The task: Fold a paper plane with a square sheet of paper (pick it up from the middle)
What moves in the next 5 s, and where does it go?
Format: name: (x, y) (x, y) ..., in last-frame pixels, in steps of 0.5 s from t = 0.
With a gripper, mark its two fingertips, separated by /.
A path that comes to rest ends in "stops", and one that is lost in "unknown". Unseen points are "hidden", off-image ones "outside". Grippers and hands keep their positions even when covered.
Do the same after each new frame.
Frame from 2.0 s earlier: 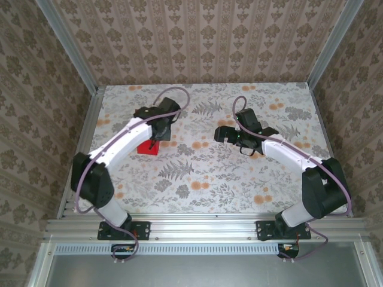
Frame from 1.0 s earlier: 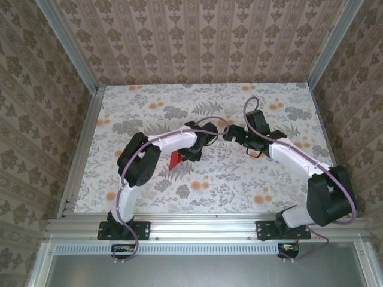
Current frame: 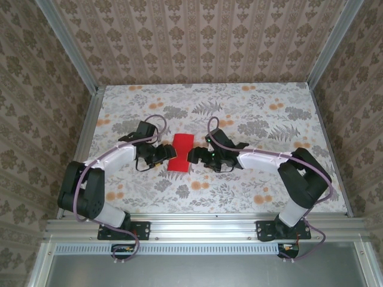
robot's left gripper: (162, 162)/(174, 156) (166, 166)/(176, 160) (170, 168)/(180, 163) (172, 167)/(179, 163) (173, 163)/(180, 159) (178, 157)/(182, 155) (177, 158)/(181, 156) (175, 154)/(180, 151) stops
robot's right gripper: (189, 160)/(204, 165) (186, 162)/(198, 167) (184, 162)/(193, 167) (188, 167)/(192, 170) (192, 171)/(192, 171) (192, 170)/(194, 171) (191, 170)/(193, 170) (194, 172)/(194, 172) (191, 167)/(191, 167) (184, 160)/(184, 160) (180, 159)/(181, 160)

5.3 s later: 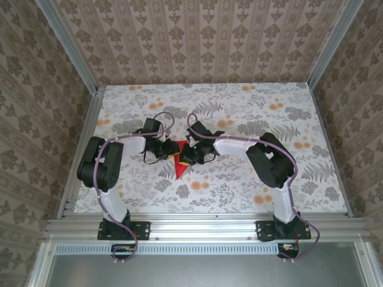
robot's left gripper: (176, 155)/(179, 152) (176, 155)/(179, 152) (176, 155)/(180, 152) (176, 155)/(180, 152) (176, 155)/(180, 153) (176, 155)/(180, 153) (176, 155)/(180, 153) (176, 154)/(179, 152) (171, 149)/(175, 147) (168, 155)/(172, 153) (175, 160)/(176, 160)

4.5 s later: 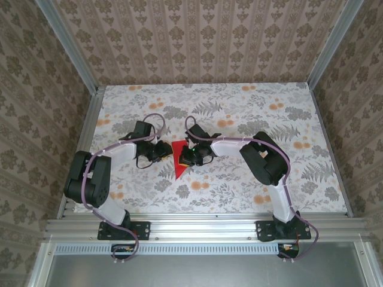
robot's left gripper: (168, 155)/(172, 153) (176, 160)/(176, 160) (176, 164)/(176, 164) stops
robot's right gripper: (180, 164)/(180, 164) (181, 164)/(181, 164) (181, 164)/(181, 164) (180, 165)/(180, 165) (179, 168)/(179, 168) (180, 171)/(180, 171) (176, 176)/(177, 176) (178, 176)/(179, 176) (177, 178)/(178, 178) (178, 178)/(179, 178) (181, 165)/(182, 165)

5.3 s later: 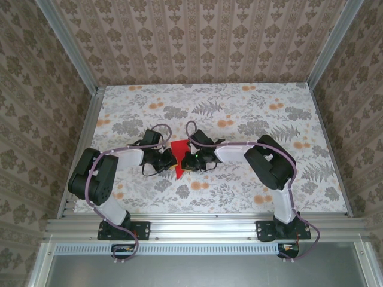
robot's left gripper: (176, 165)/(176, 165) (173, 165)/(175, 164) (179, 172)/(180, 171) (179, 174)/(179, 174) (177, 173)/(177, 173) (177, 173)/(177, 173) (175, 173)/(176, 173) (169, 165)/(173, 163) (162, 161)/(171, 156) (159, 166)/(171, 161) (162, 164)/(175, 160)
robot's right gripper: (182, 169)/(183, 169) (183, 168)/(184, 168) (183, 167)/(183, 167) (183, 167)/(183, 167) (182, 164)/(183, 164) (189, 151)/(191, 151) (186, 147)/(188, 148) (182, 157)/(184, 158) (181, 145)/(184, 146) (184, 142)/(195, 145) (190, 144)/(203, 148)

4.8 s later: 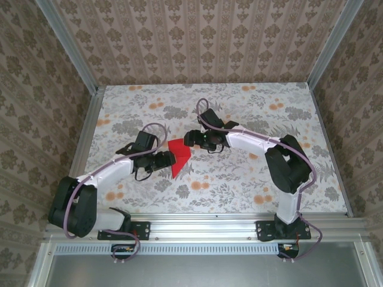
red sheet of paper: (178, 155) (178, 155) (178, 155) (178, 155) (178, 155) (180, 154) (189, 154) (195, 155) (196, 156) stops
robot's left gripper: (160, 166)/(173, 161) (164, 163)/(177, 160) (167, 161)/(174, 160) (166, 163)/(172, 162) (166, 162)/(172, 161) (166, 162)/(172, 161) (173, 161)/(180, 160) (185, 164)/(193, 166) (188, 165)/(196, 170) (188, 165)/(196, 169) (189, 166)/(193, 168)
robot's right gripper: (187, 143)/(201, 146) (189, 142)/(202, 145) (189, 142)/(203, 146) (186, 152)/(194, 155) (183, 156)/(189, 159) (183, 157)/(184, 158) (195, 157)/(195, 157) (200, 160)/(200, 161) stops

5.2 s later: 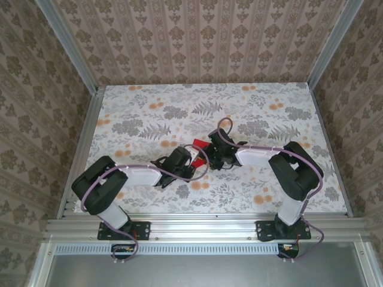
robot's left gripper: (190, 167)/(192, 168) (191, 167)/(192, 167) (191, 164)/(191, 164) (190, 164)/(191, 164) (190, 163)/(190, 163) (189, 163)/(190, 163) (188, 164)/(188, 163) (188, 164)/(190, 163) (188, 163)/(192, 161) (183, 158)/(187, 156) (175, 158)/(182, 154)
robot's right gripper: (199, 157)/(205, 163) (204, 149)/(210, 155) (199, 153)/(204, 156) (196, 153)/(200, 155) (196, 154)/(200, 156) (195, 152)/(198, 154) (195, 153)/(199, 155) stops

